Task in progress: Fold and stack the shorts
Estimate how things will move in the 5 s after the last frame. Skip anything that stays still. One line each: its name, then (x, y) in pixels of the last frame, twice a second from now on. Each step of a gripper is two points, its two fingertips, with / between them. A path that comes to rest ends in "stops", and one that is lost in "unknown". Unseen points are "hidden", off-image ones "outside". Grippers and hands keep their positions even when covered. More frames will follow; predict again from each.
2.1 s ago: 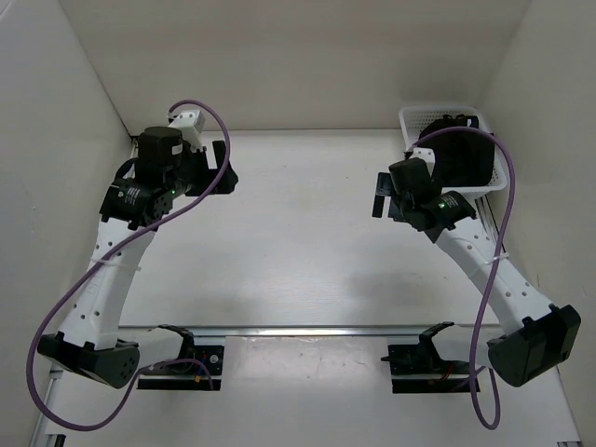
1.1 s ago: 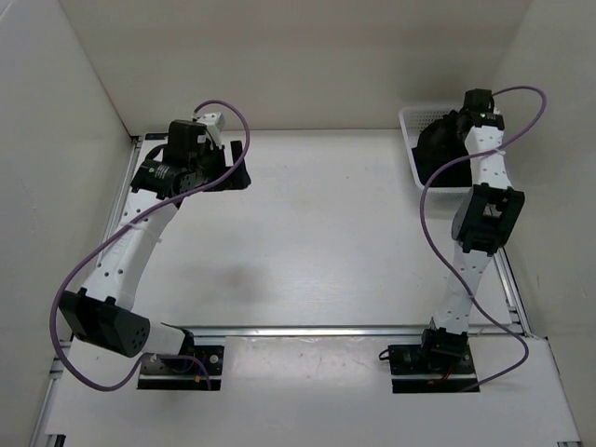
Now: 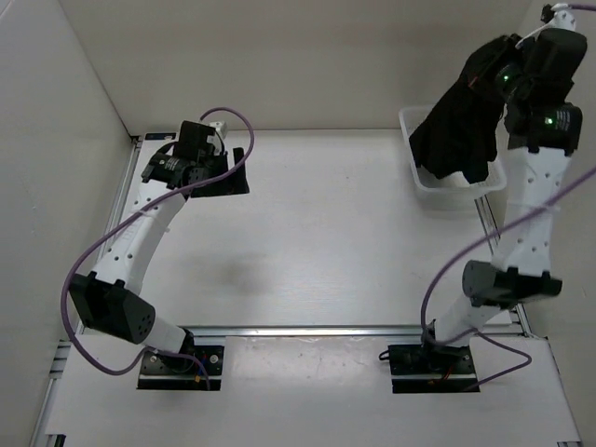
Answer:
black shorts: (459, 119) (374, 187) (324, 257) (322, 260) (312, 240) (299, 215) (294, 227) (292, 245) (291, 244) (282, 235) (262, 222)
robot's left gripper: (216, 192)/(248, 189) (184, 175)/(218, 168) (235, 238)/(260, 235) (253, 289)/(272, 284) (266, 244)/(266, 244) (220, 169)/(220, 169) (199, 139)/(228, 127) (228, 257)/(253, 249) (232, 281)/(244, 276) (212, 229)/(212, 229) (183, 249)/(208, 231)
robot's right gripper: (468, 68)/(468, 68) (402, 112)/(402, 112) (366, 218)/(386, 222) (364, 275)/(393, 287) (368, 268)/(368, 268) (393, 187)/(393, 187) (376, 170)/(404, 177) (370, 242)/(400, 251) (370, 235)/(397, 248) (379, 228)/(405, 243) (379, 239)/(401, 254)

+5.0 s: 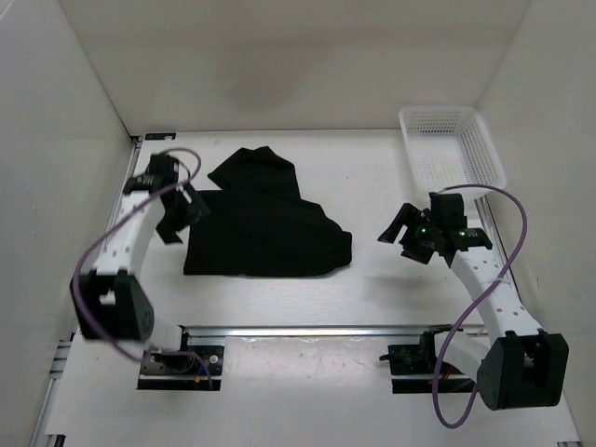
black shorts: (262, 222) (262, 223) (261, 220) (267, 188) (284, 178) (290, 227) (304, 234) (304, 230) (305, 230) (300, 229) (292, 228)
robot's left gripper: (183, 240)/(207, 222) (191, 283)/(209, 265) (204, 265)/(204, 265) (190, 191)/(190, 191) (153, 133)/(153, 133) (152, 131)/(152, 131) (182, 161)/(204, 145) (230, 234)/(244, 230) (260, 270)/(278, 267) (254, 257)/(254, 257) (220, 223)/(221, 222)
robot's right gripper: (380, 237)/(401, 251) (351, 260)/(372, 278) (328, 257)/(342, 270) (342, 188)/(342, 188) (380, 165)/(380, 165) (403, 168)/(403, 168) (358, 174)/(384, 178) (384, 239)/(389, 242) (378, 247)/(397, 259) (376, 246)/(390, 257) (378, 248)/(378, 248)

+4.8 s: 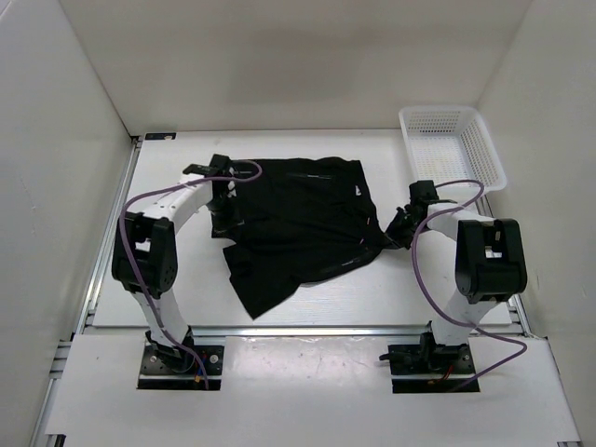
black shorts: (294, 228) (290, 228) (290, 228) (291, 228) (294, 230) (299, 231) (296, 187) (303, 218) (309, 249) (310, 255) (305, 253)
robot's left gripper: (238, 240)/(239, 240) (209, 228)/(220, 222) (234, 307)/(252, 298) (243, 310)/(256, 304) (242, 290)/(242, 290) (232, 282)/(232, 282) (220, 156)/(220, 156) (217, 276)/(236, 266) (240, 200)/(252, 195) (266, 210)/(275, 208) (245, 206)/(254, 202)
robot's right gripper: (379, 246)/(379, 246) (377, 250)/(377, 250) (377, 250)/(377, 250) (377, 251)/(378, 252) (381, 250)/(382, 251) (384, 275)/(385, 276) (384, 162)/(384, 162) (387, 262)/(405, 273) (397, 244)/(404, 248) (384, 221)/(388, 223) (370, 212)/(375, 214)

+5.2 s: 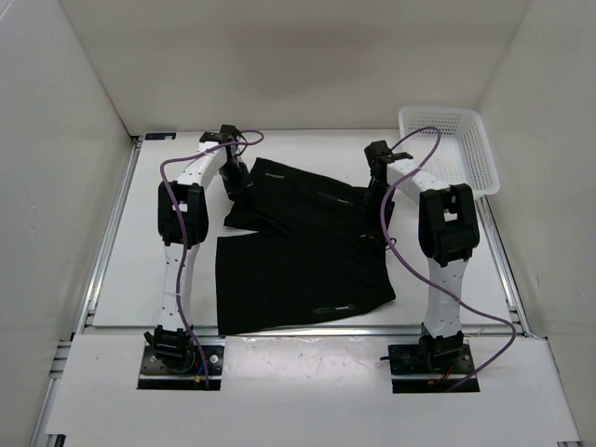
black shorts: (302, 252) (299, 247) (294, 229) (292, 224) (292, 224) (292, 224) (295, 221) (294, 220) (287, 218) stops
robot's left gripper: (245, 206)/(254, 203) (241, 206)/(249, 202) (236, 189)/(247, 183) (214, 157)/(237, 144) (214, 214)/(243, 203) (228, 270)/(255, 260) (235, 263)/(262, 255) (218, 247)/(244, 239) (206, 257)/(233, 243) (212, 299)/(233, 282) (222, 291)/(222, 291)
robot's right gripper: (371, 213)/(376, 215) (365, 205)/(370, 206) (351, 180)/(365, 179) (346, 137)/(377, 136) (354, 215)/(385, 216) (362, 247)/(388, 255) (368, 248)/(391, 260) (362, 245)/(380, 258) (356, 248)/(357, 248) stops

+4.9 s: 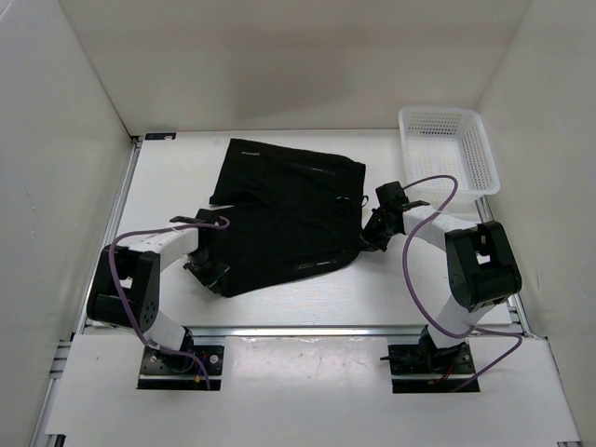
black shorts: (286, 217) (292, 222) (298, 225) (303, 215) (310, 203) (312, 199) (311, 199) (310, 199) (300, 220) (295, 235) (296, 235)
robot's left gripper: (222, 293)/(223, 293) (216, 274)/(216, 274) (214, 269)/(214, 269) (231, 192)/(231, 192) (240, 155)/(260, 144) (225, 191)/(250, 181) (224, 227)/(248, 218) (238, 219)/(238, 219) (221, 245)/(221, 245) (211, 232)/(226, 225) (228, 221)/(228, 221)
robot's right gripper: (357, 248)/(357, 248) (359, 251)/(359, 251) (376, 277)/(376, 278) (383, 252)/(384, 253) (382, 190)/(406, 207) (384, 214)/(410, 229) (376, 226)/(401, 241) (382, 232)/(383, 232) (379, 242)/(379, 242) (375, 224)/(391, 227) (365, 212)/(365, 212)

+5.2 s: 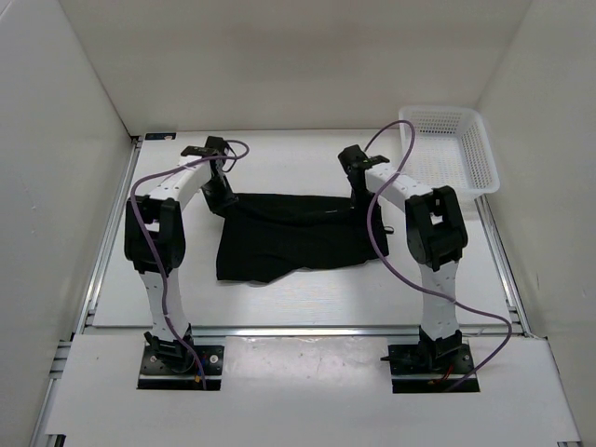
black shorts: (297, 235) (299, 234) (299, 234) (299, 234) (299, 234) (299, 234) (299, 234) (299, 233) (297, 232) (303, 232) (310, 233)
robot's left gripper: (230, 219)/(230, 219) (231, 204)/(231, 204) (230, 205)/(230, 205) (230, 204)/(230, 204) (221, 212)/(233, 207) (205, 264)/(228, 253) (208, 260)/(231, 249) (209, 255)/(232, 244) (210, 249)/(233, 239) (210, 249)/(233, 239) (211, 244)/(233, 234)
robot's right gripper: (367, 213)/(367, 213) (362, 174)/(378, 176) (391, 183)/(391, 183) (404, 182)/(404, 182) (391, 171)/(399, 172) (370, 212)/(396, 219) (370, 223)/(398, 232) (373, 234)/(398, 249) (376, 233)/(378, 236) (394, 230)/(394, 230) (372, 196)/(372, 196)

